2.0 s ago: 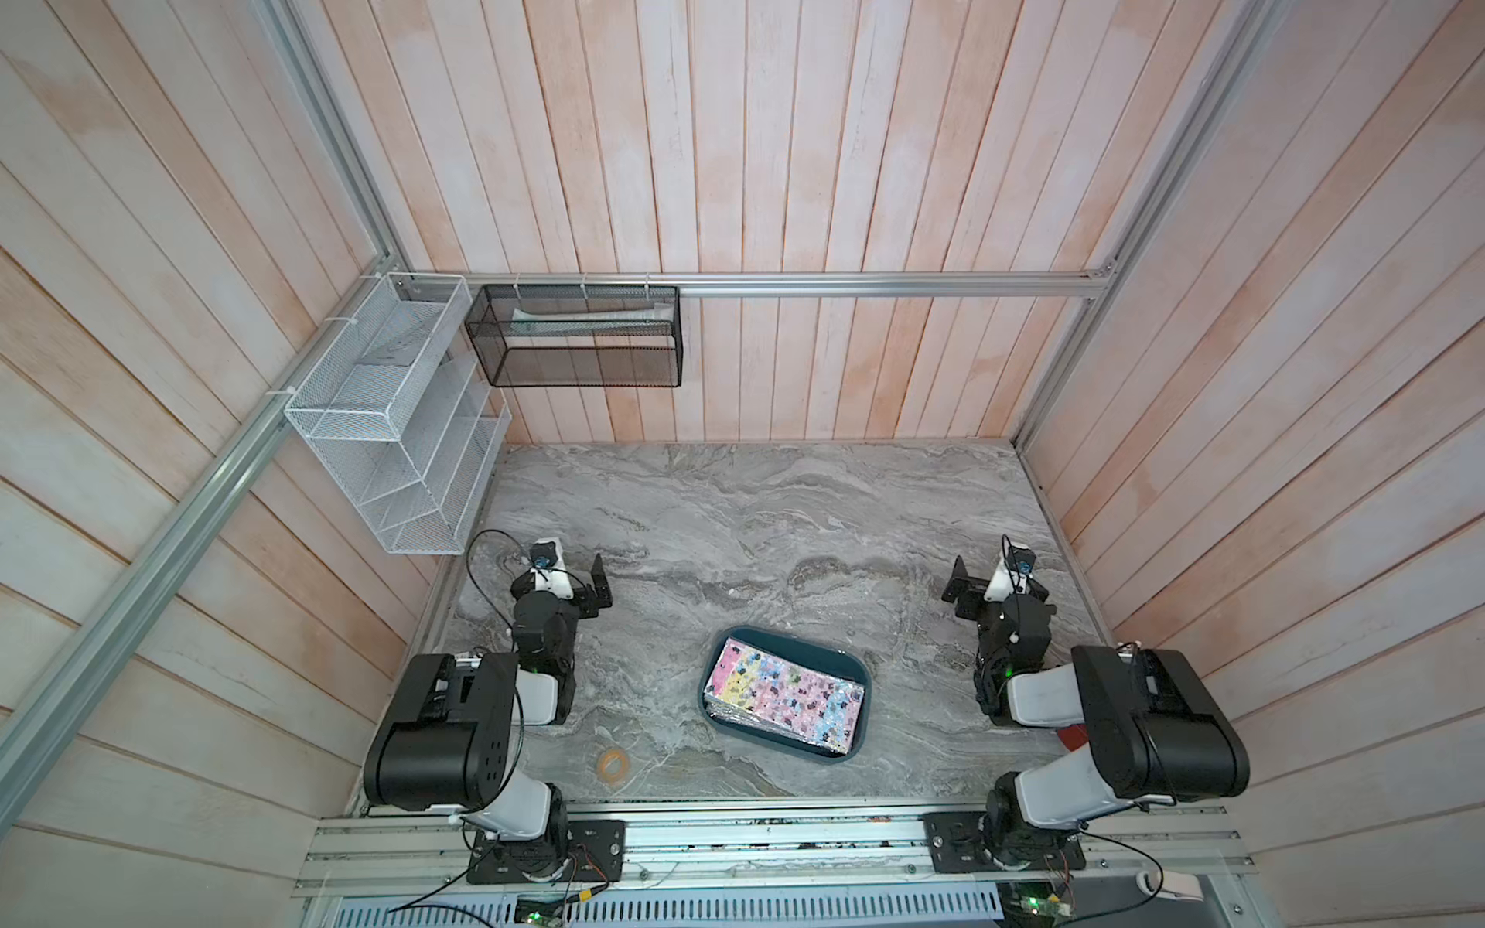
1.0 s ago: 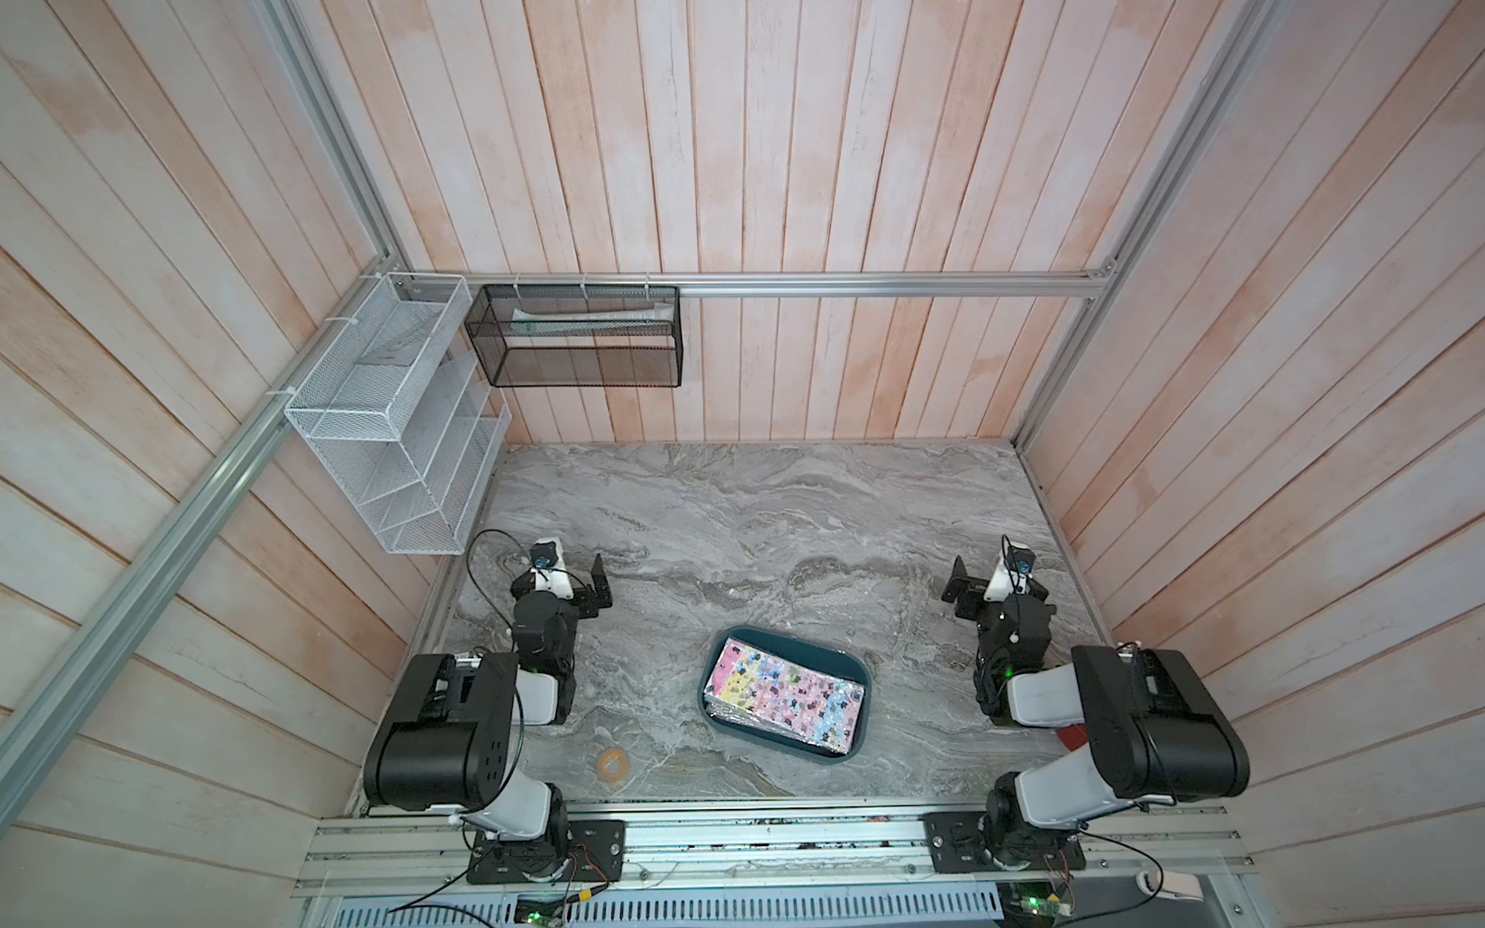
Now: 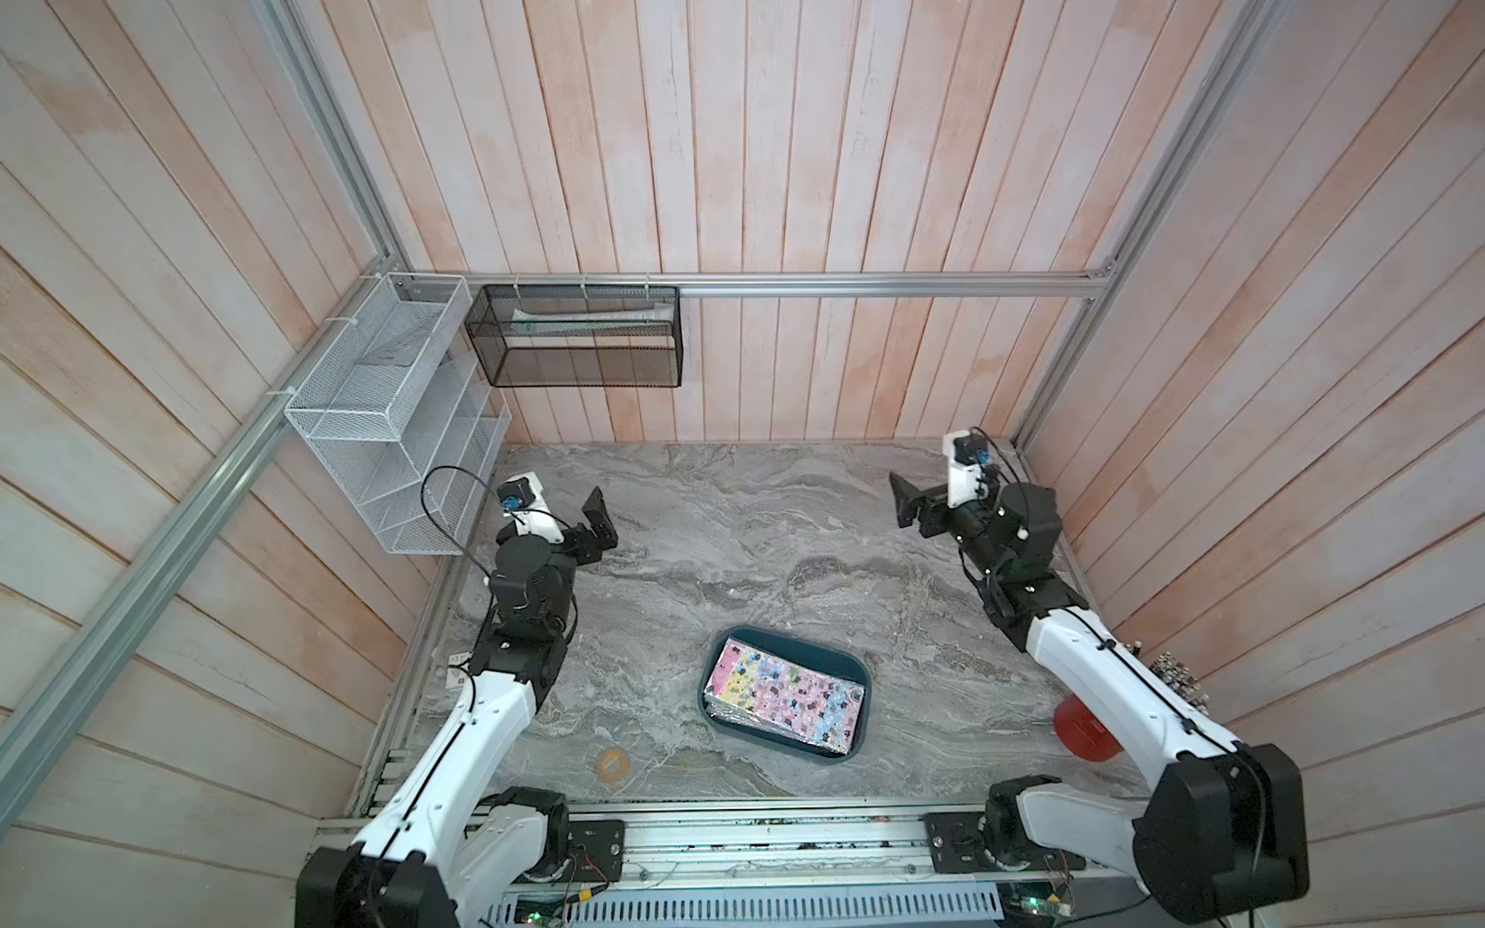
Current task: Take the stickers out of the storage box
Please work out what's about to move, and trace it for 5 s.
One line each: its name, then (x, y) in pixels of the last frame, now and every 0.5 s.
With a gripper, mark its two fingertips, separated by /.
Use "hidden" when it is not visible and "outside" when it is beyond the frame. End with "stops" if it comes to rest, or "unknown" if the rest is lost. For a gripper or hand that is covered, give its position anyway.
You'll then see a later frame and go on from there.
teal storage box: (784, 694) (784, 694) (787, 687) (787, 684) (787, 671) (795, 618) (837, 576) (858, 557) (857, 562) stops
pink sticker sheet: (784, 694) (784, 694) (787, 689) (787, 687) (786, 673) (793, 620) (835, 578) (856, 557) (855, 562) stops
robot's left gripper: (537, 507)/(597, 492) (538, 567)/(597, 549) (546, 572)/(604, 557) (546, 573)/(605, 558) (550, 574)/(608, 559) (589, 526)/(634, 512) (751, 500)/(779, 498) (834, 518)/(848, 520) (829, 543)/(851, 546) stops
robot's right gripper: (891, 475)/(948, 458) (792, 597)/(820, 567) (788, 635)/(805, 612) (794, 642)/(809, 621) (799, 644)/(802, 639) (830, 594)/(832, 593) (882, 562)/(884, 563) (896, 565)/(898, 565) (894, 572)/(896, 573) stops

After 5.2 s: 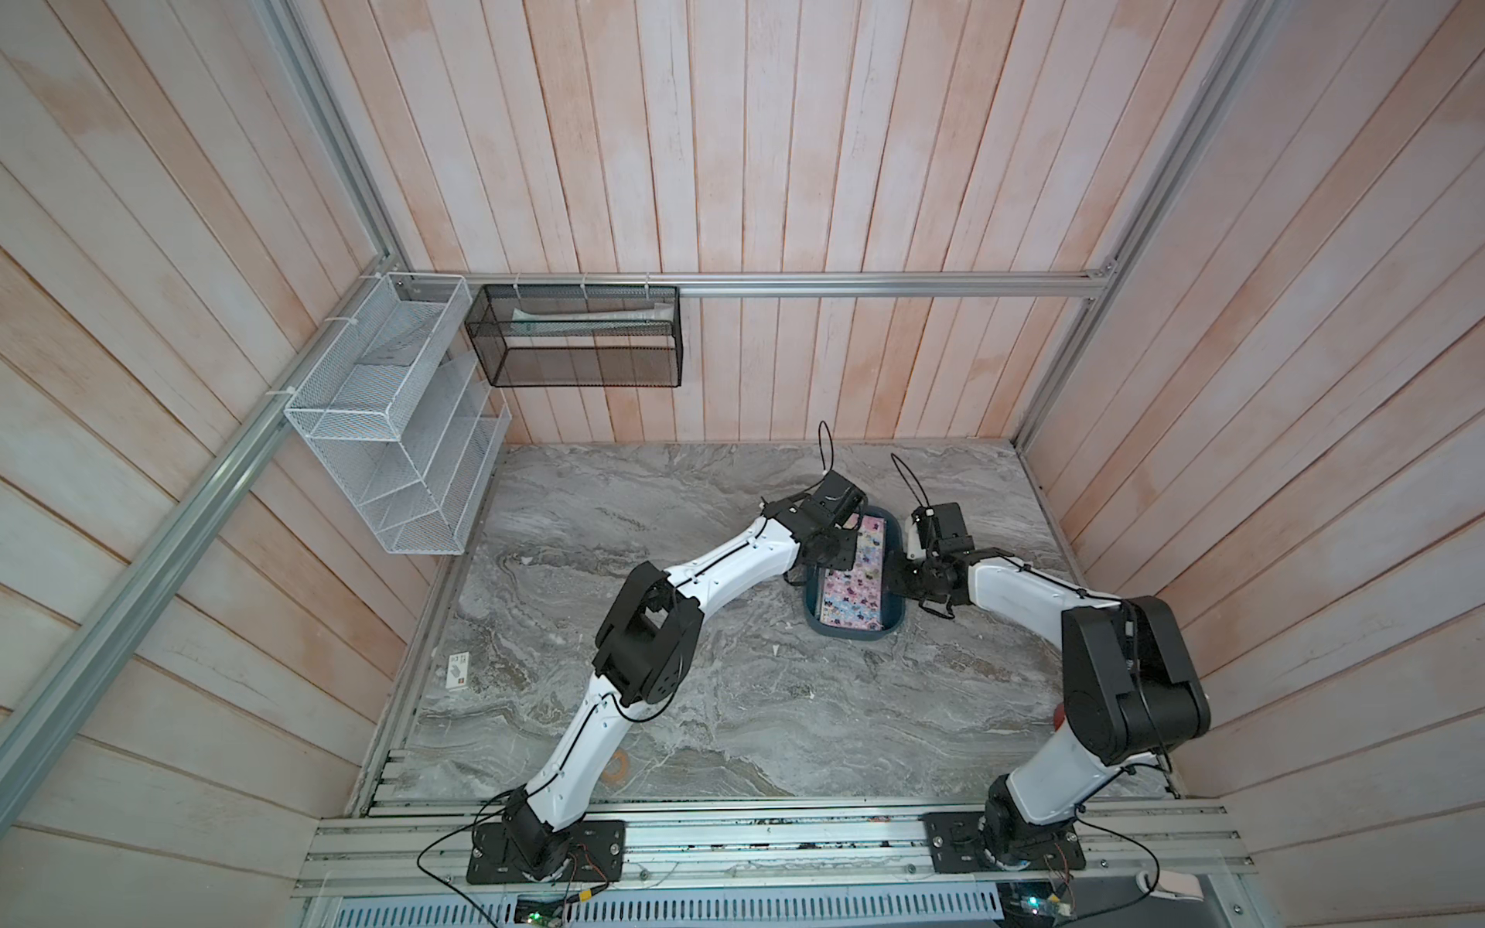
pink sticker sheet: (851, 571) (852, 573) (849, 573) (818, 546) (681, 462) (601, 492) (599, 507) stops
robot's left gripper: (829, 550)/(846, 553) (844, 548)/(855, 550) (857, 549)/(858, 549) (841, 507)/(842, 508) (667, 453)/(667, 453) (593, 477)/(593, 477) (584, 496)/(584, 496) (563, 492)/(582, 492) (738, 419)/(760, 425) (834, 530)/(853, 535) (839, 542)/(864, 549)

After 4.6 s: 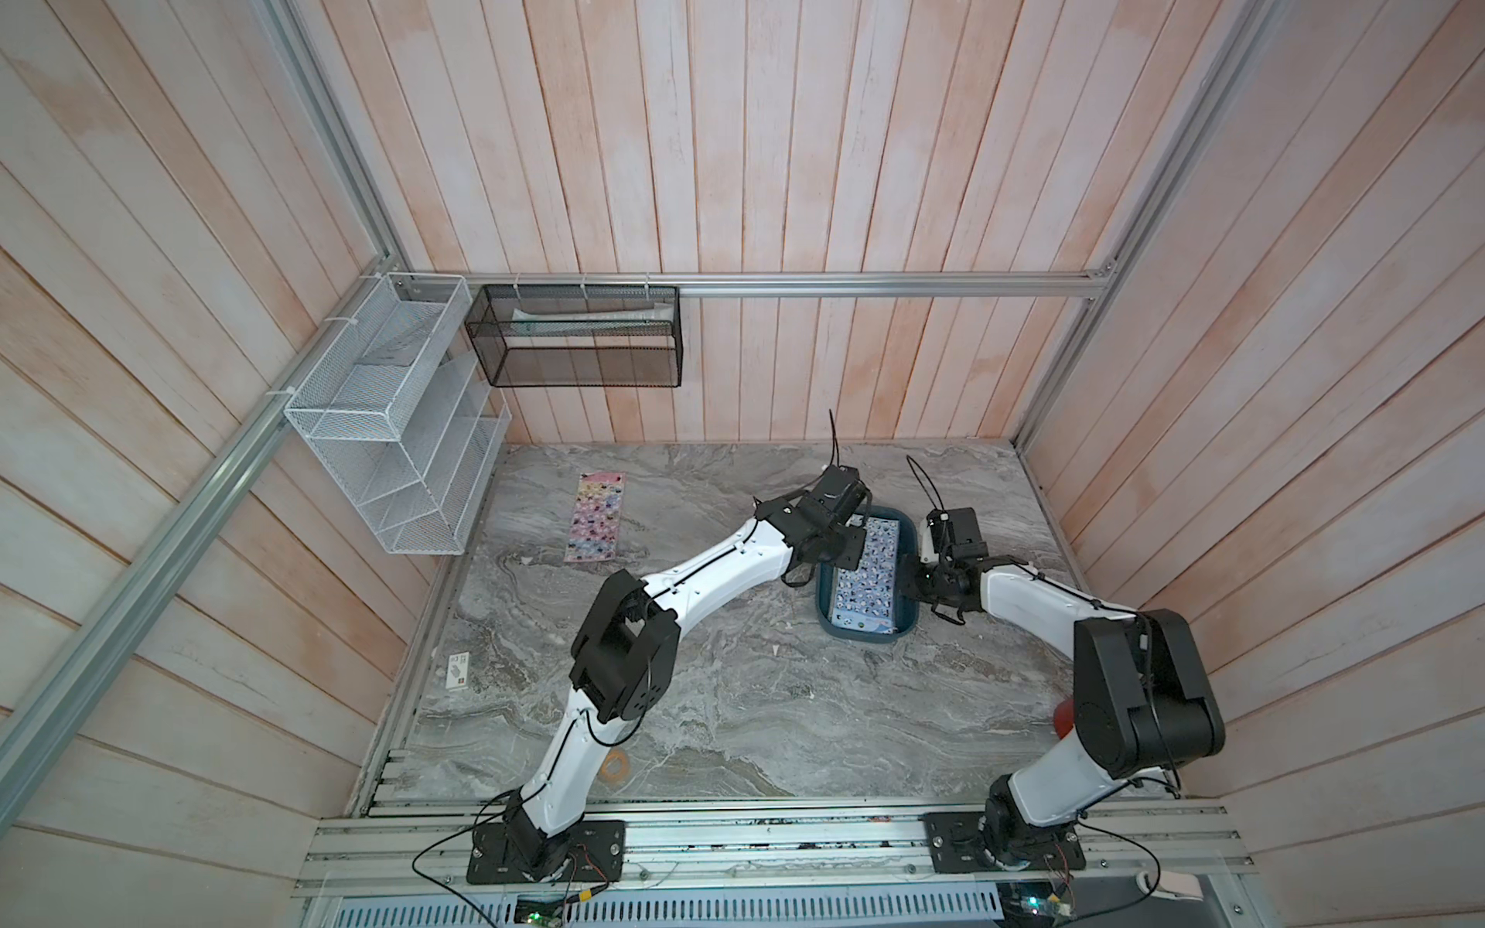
blue sticker sheet: (865, 575) (865, 573) (865, 573) (867, 573) (870, 572) (874, 571) (872, 568) (852, 542) (785, 501) (690, 487) (652, 498)
robot's left gripper: (838, 541)/(856, 547) (840, 542)/(865, 549) (837, 550)/(866, 559) (843, 558)/(861, 564) (853, 551)/(865, 554) (862, 547)/(867, 548) (868, 549)/(870, 549) (859, 534)/(859, 534) (769, 466)/(769, 466) (666, 461)/(666, 461) (638, 491)/(638, 491)

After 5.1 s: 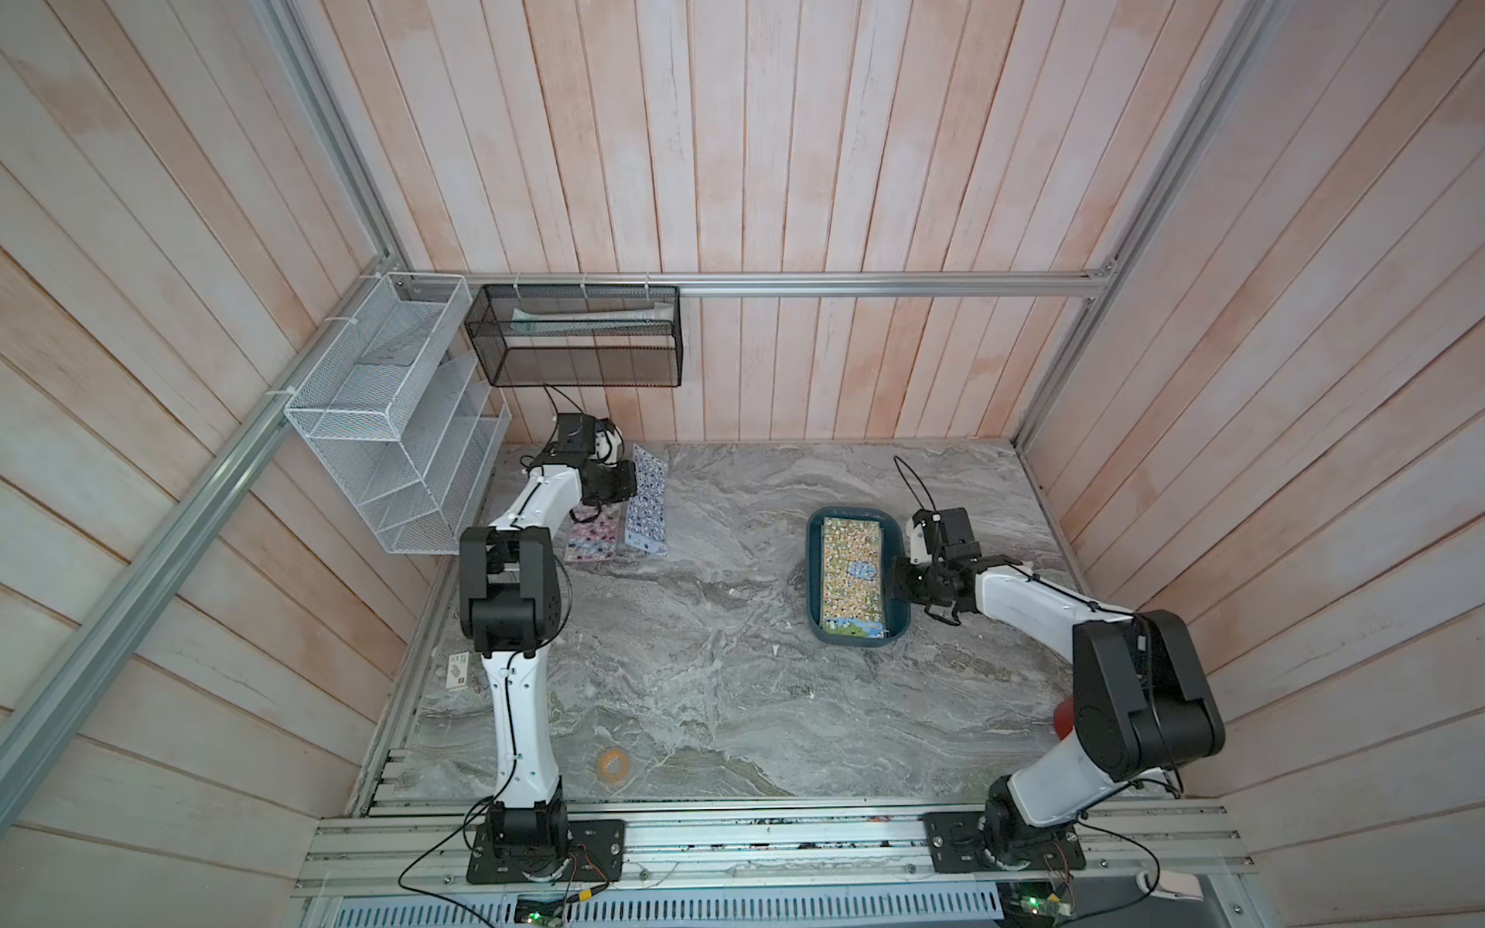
robot's left gripper: (637, 486)/(637, 486) (636, 499)/(637, 499) (627, 499)/(635, 498) (625, 486)/(640, 485) (777, 475)/(794, 479) (847, 543)/(871, 550) (820, 559)/(847, 566) (822, 567)/(848, 572) (826, 567)/(848, 570) (840, 554)/(859, 556) (858, 557)/(858, 557)

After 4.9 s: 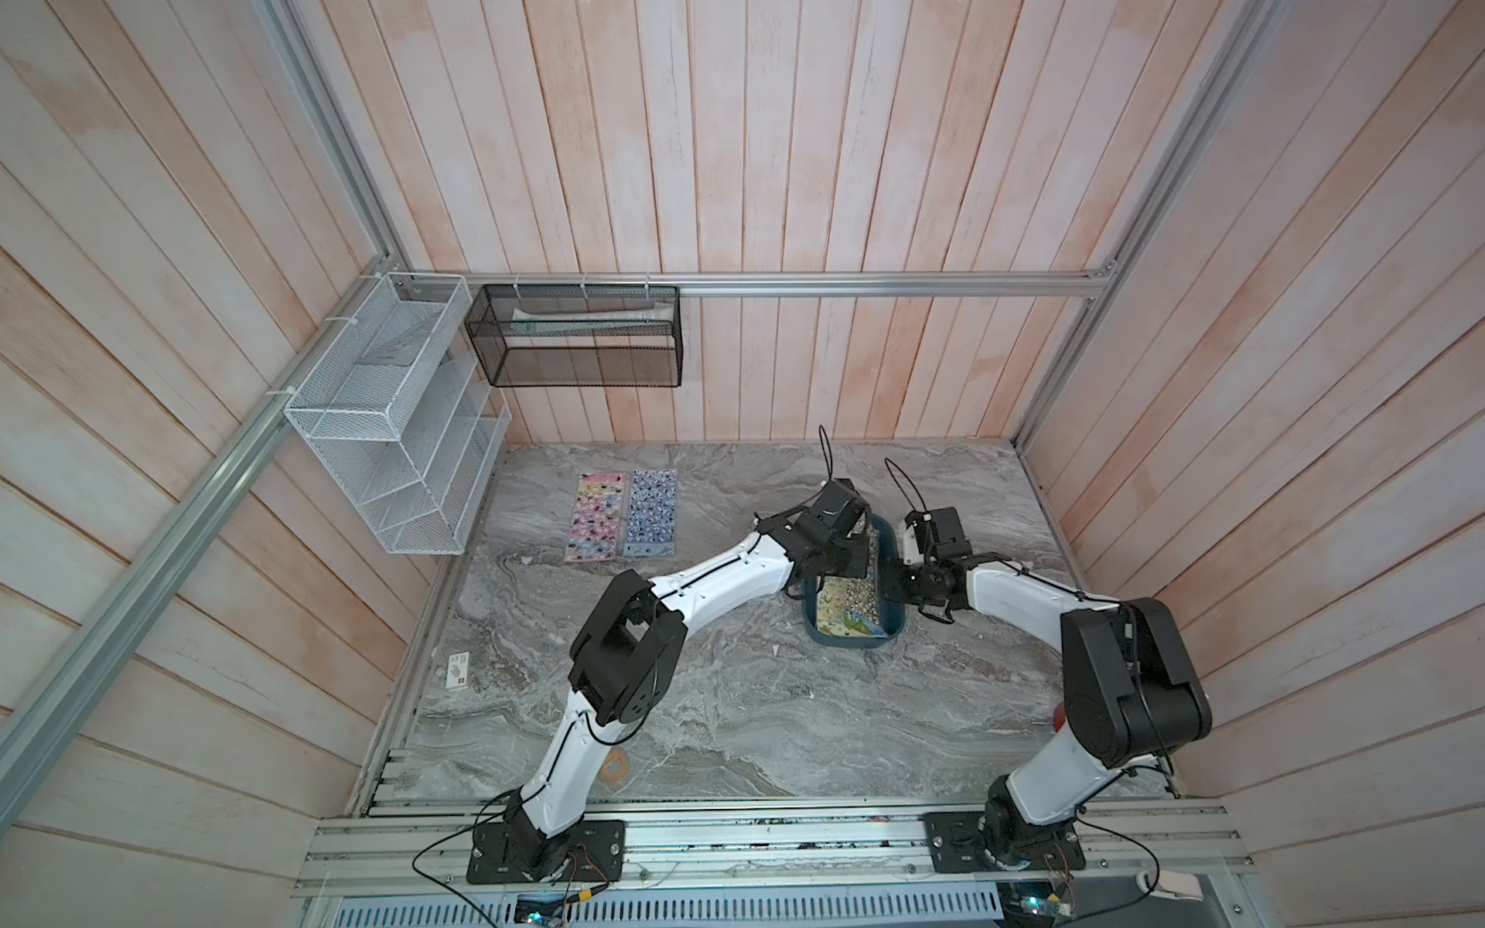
tan sticker sheet with blue-green label: (851, 578) (845, 573) (789, 483) (757, 490) (724, 497) (700, 504) (707, 506) (714, 509) stops
robot's left gripper: (856, 557)/(861, 557) (850, 549)/(851, 549) (783, 467)/(783, 467) (713, 469)/(714, 469) (689, 486)/(689, 486) (687, 492)/(688, 492) (688, 502)/(698, 500) (690, 477)/(706, 477) (800, 476)/(821, 480) (827, 544)/(855, 552) (825, 555)/(858, 563)

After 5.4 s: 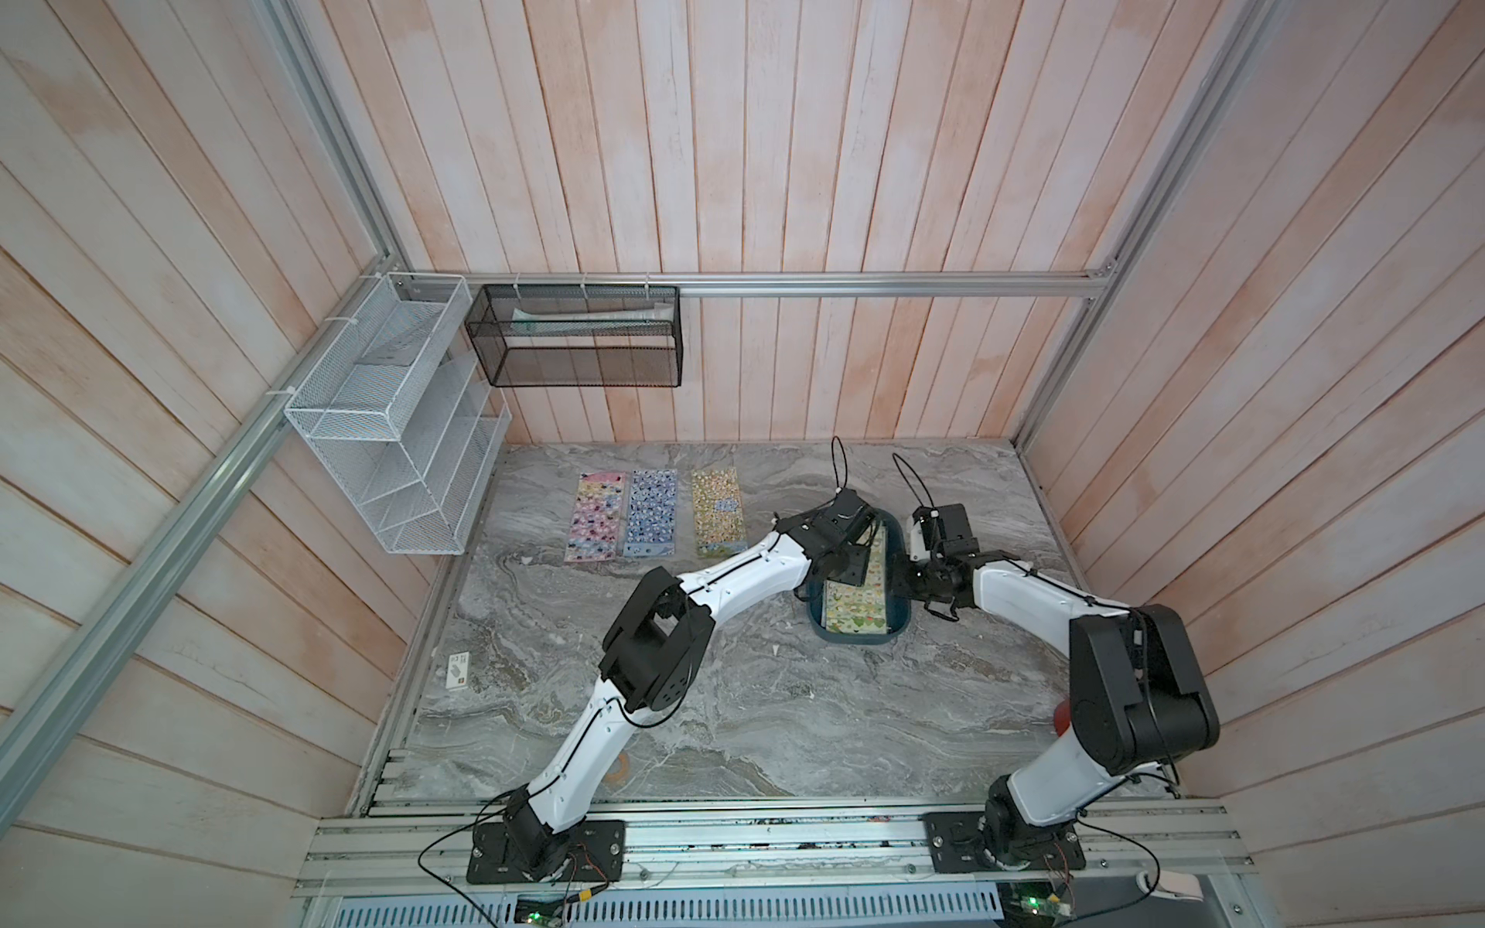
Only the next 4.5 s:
pale yellow sticker sheet: (856, 578) (858, 575) (861, 577) (865, 578) (869, 578) (870, 580) (870, 581) (864, 571) (832, 532) (803, 496)
robot's left gripper: (829, 559)/(861, 566) (836, 560)/(863, 565) (843, 554)/(864, 557) (838, 565)/(857, 568) (857, 543)/(868, 544) (865, 545)/(870, 545) (857, 554)/(870, 554) (860, 551)/(861, 551) (833, 503)/(833, 503) (783, 465)/(784, 465)

